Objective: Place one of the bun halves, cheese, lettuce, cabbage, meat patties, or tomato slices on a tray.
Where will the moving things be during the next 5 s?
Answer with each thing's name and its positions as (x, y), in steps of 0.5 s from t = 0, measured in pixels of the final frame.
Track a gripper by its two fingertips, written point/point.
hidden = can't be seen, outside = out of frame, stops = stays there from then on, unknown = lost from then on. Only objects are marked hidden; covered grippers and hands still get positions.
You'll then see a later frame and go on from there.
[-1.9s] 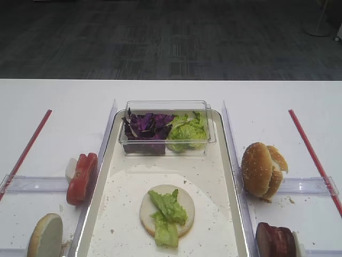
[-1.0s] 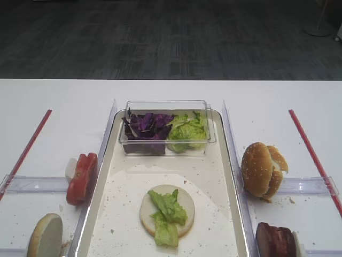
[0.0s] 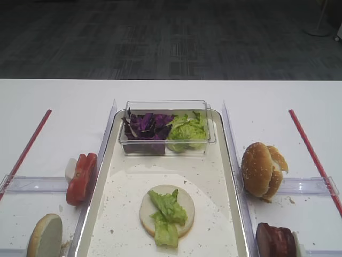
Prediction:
robot's left gripper: outside outside outside/(8, 154) outside/(28, 151) (43, 160)/(85, 159) (78, 174)/(120, 172) (83, 172)/(123, 170) (93, 172)/(122, 171) (85, 175)/(111, 176) (86, 173)/(101, 174) (89, 173)/(93, 173)

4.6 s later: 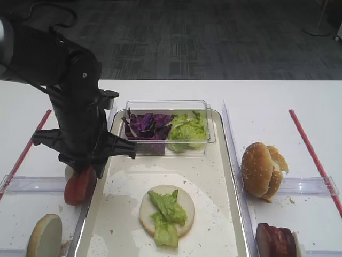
red tomato slice: (85, 177) (83, 177) (84, 172) (85, 162) (103, 165) (147, 172) (170, 176) (172, 186) (174, 196) (175, 202) (171, 206)
robot's left gripper: (87, 173)/(99, 174) (89, 173)/(92, 173) (89, 172)/(90, 172) (88, 155)/(89, 155) (95, 155)/(96, 155) (158, 170)/(159, 170) (177, 169)/(178, 169) (177, 179)/(178, 179) (178, 195)/(179, 195) (181, 198)/(182, 198) (179, 201)/(181, 201)

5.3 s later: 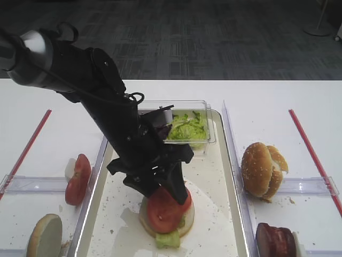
robot's left gripper: (166, 204)/(183, 203) (155, 205)/(189, 203) (150, 205)/(184, 204) (149, 190)/(183, 190) (156, 162)/(191, 161) (151, 159)/(186, 158) (115, 155)/(149, 162) (90, 142)/(124, 154) (68, 134)/(103, 142) outside/(33, 124) outside/(22, 124)

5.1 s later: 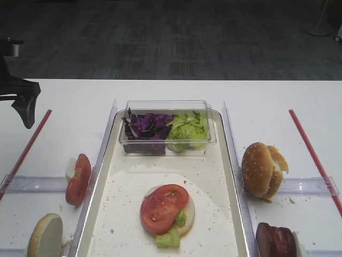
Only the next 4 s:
robot's left gripper: outside/(21, 124) outside outside outside outside stops

